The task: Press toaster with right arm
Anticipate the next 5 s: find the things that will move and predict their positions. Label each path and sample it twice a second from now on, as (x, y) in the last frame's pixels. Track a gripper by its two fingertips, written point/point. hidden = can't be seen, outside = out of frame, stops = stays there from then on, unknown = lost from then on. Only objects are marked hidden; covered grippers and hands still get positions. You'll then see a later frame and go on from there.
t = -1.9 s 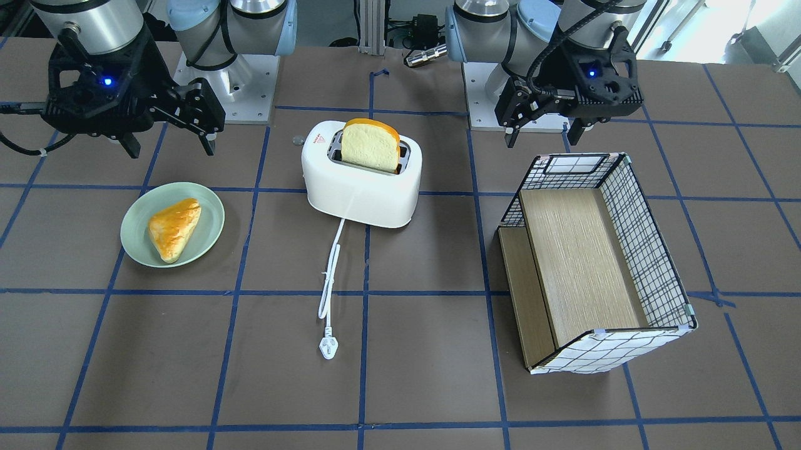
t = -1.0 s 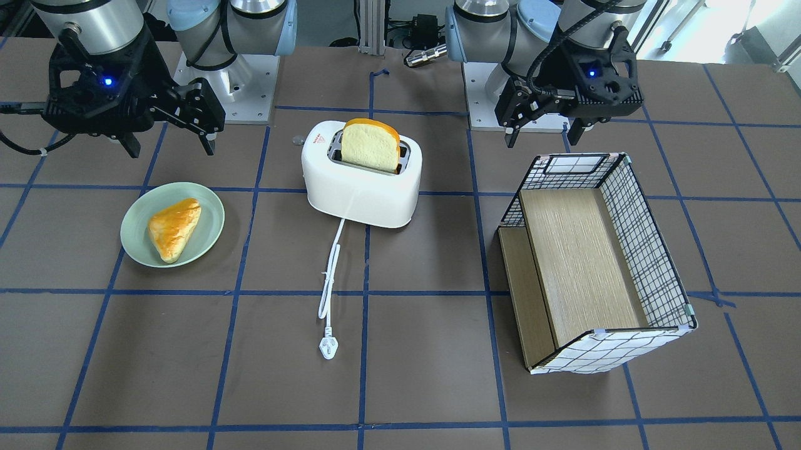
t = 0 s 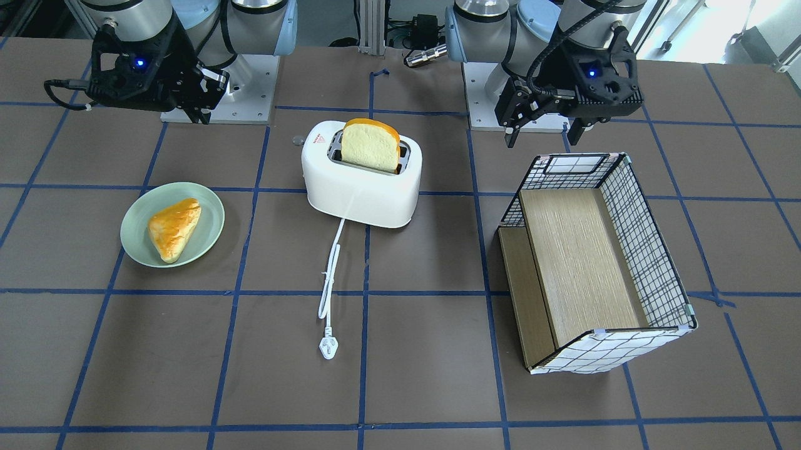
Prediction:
bread slice with orange crust: (370, 146) (370, 146) (370, 146) (370, 146) (370, 146) (370, 146) (370, 147) (370, 152) (370, 157) (372, 162) (374, 163)
robot's right gripper: (211, 120)/(196, 119) (246, 118)/(246, 118) (274, 121)/(274, 121) (286, 120)/(286, 120) (296, 121)/(296, 121) (298, 131)/(298, 131) (299, 138)/(298, 138) (301, 142)/(300, 142) (301, 147)/(301, 147) (303, 155)/(302, 155) (303, 158)/(303, 158)

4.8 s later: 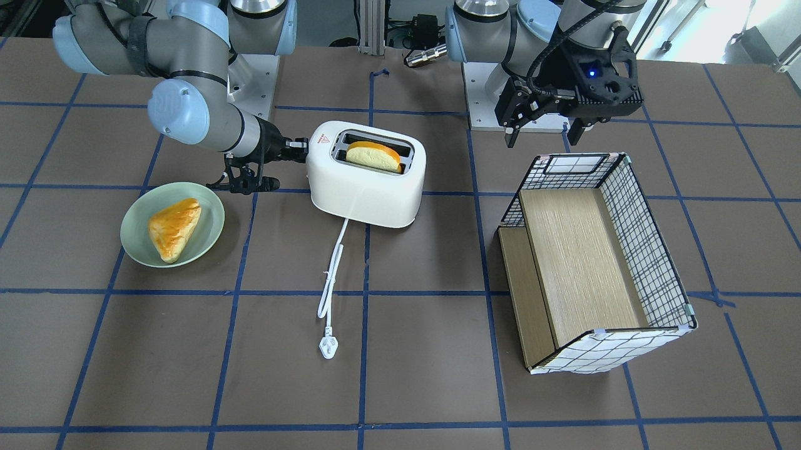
bread slice with orange crust: (374, 165) (374, 158) (374, 151) stops
robot's right gripper: (303, 158)/(303, 158) (300, 159)/(300, 159) (285, 156)/(285, 156) (248, 152)/(240, 152) (220, 168)/(173, 167) (204, 172)/(134, 172) (208, 142)/(140, 140) (218, 140)/(153, 138) (217, 140)/(150, 140) (215, 153)/(149, 154) (211, 153)/(144, 153)

